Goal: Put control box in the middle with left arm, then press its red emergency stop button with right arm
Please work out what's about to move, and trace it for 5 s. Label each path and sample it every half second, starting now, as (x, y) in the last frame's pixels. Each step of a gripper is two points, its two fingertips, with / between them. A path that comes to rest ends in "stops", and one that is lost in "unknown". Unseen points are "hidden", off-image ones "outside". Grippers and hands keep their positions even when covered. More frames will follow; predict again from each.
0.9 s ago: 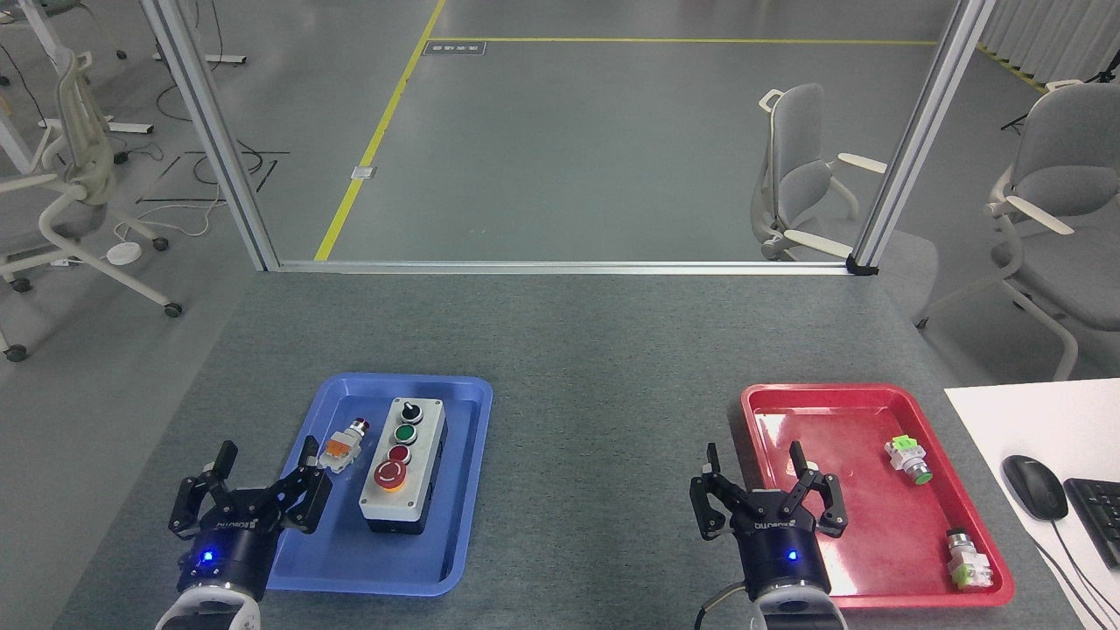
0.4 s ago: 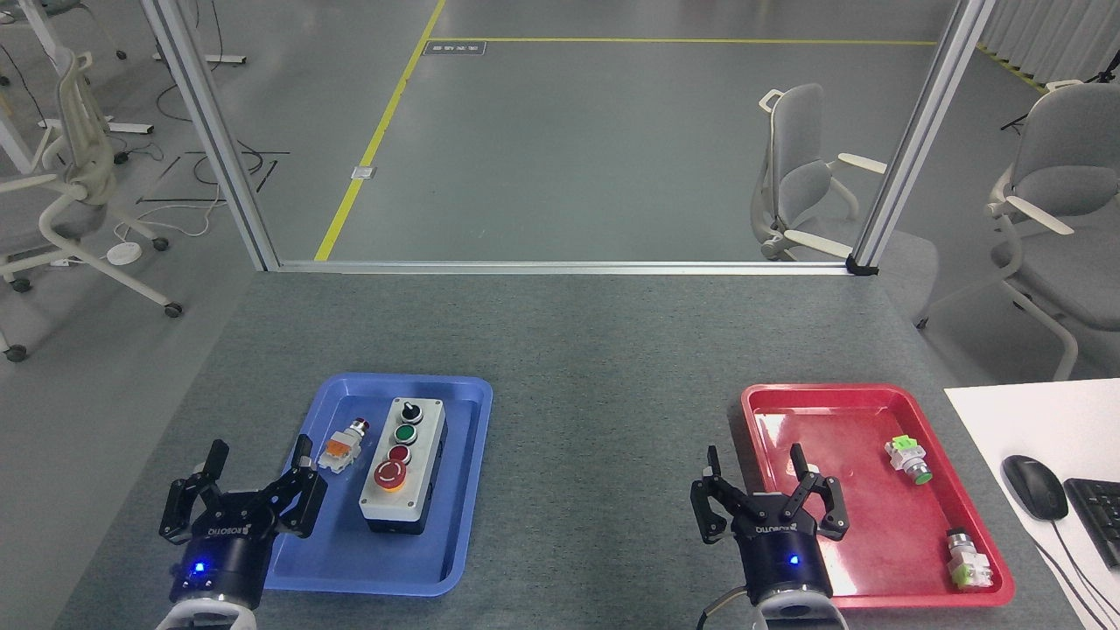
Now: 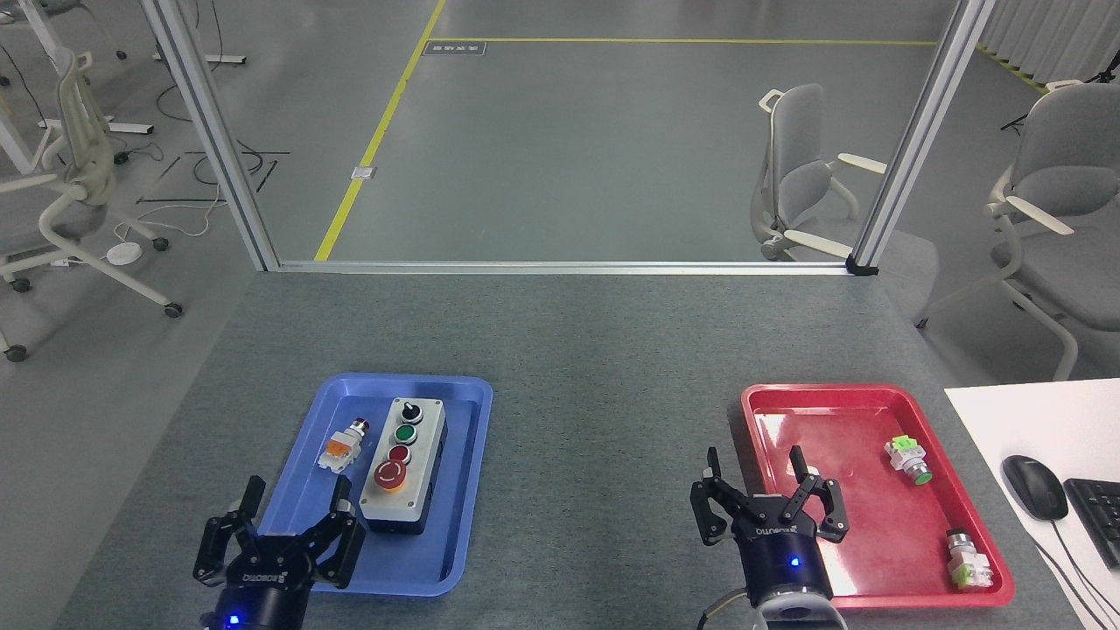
gray control box with buttons: (404, 464) (404, 464) (404, 464) (404, 464) (399, 460) (394, 461) (395, 462) (400, 459) (405, 435) (489, 397) (592, 444)
robot's left gripper: (257, 477)/(335, 475) (341, 509)/(417, 507) (359, 500)/(431, 498) (366, 482)/(435, 480) (355, 480)/(423, 478) (325, 472)/(396, 469) (341, 490)/(409, 488) (363, 478)/(426, 478) (404, 459)/(404, 459) (459, 403)/(459, 403) (597, 464)/(597, 464)
robot's right gripper: (789, 450)/(713, 453) (786, 455)/(712, 457) (768, 455)/(695, 459) (764, 455)/(691, 458) (769, 461)/(696, 464) (788, 469)/(714, 468) (795, 476)/(722, 474) (793, 480)/(719, 477) (800, 487)/(726, 481) (802, 483)/(728, 477) (805, 468)/(729, 464)

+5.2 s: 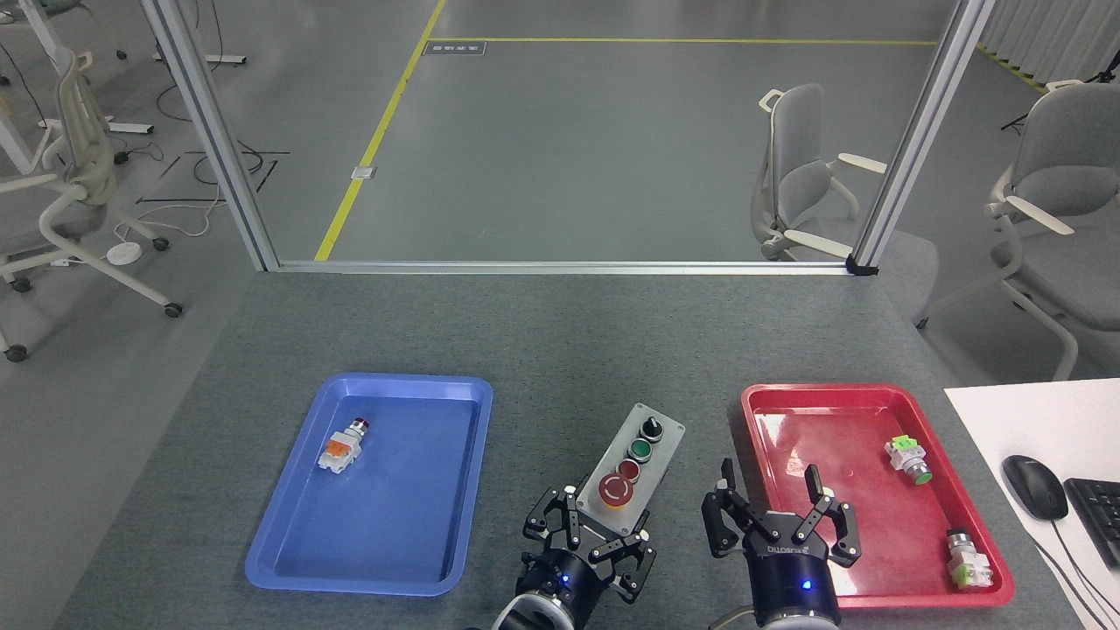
gray control box with buttons: (630, 471) (634, 482) (627, 486) (619, 490) stops
robot's left gripper: (617, 487)/(617, 487) (617, 492)/(624, 497) (582, 479)/(639, 516) (566, 497)/(625, 538) (413, 505)/(477, 535) (207, 418)/(283, 418) (218, 405)/(290, 392) (240, 408)/(310, 394) (256, 424)/(324, 412) (328, 443)/(393, 435) (331, 444)/(396, 435)
robot's right gripper: (805, 468)/(729, 464) (804, 469)/(729, 464) (800, 469)/(726, 464) (791, 465)/(725, 462) (714, 459)/(714, 459) (653, 472)/(653, 472) (623, 477)/(623, 477) (612, 487)/(612, 487) (612, 498)/(612, 498) (645, 438)/(618, 440) (743, 443)/(674, 440)

